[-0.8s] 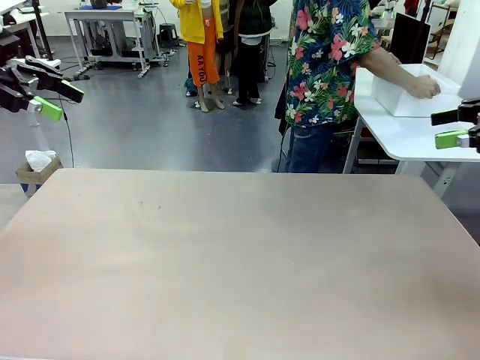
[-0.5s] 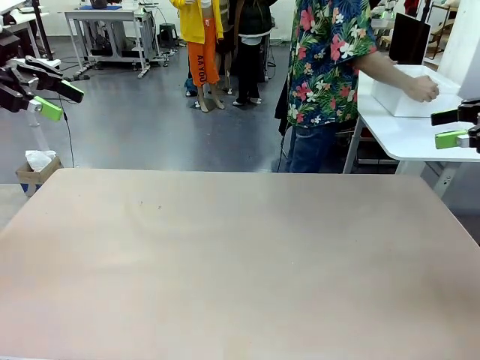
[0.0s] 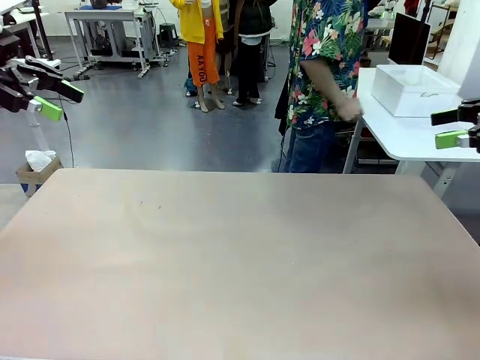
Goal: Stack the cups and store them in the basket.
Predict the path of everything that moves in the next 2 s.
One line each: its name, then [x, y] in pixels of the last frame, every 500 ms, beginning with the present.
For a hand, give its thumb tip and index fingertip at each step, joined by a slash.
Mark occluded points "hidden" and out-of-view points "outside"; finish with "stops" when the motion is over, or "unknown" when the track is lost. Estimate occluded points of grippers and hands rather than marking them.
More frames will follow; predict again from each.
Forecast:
human hand: [361, 112]/[357, 115] [329, 138]/[325, 142] [326, 137]/[322, 141] stops

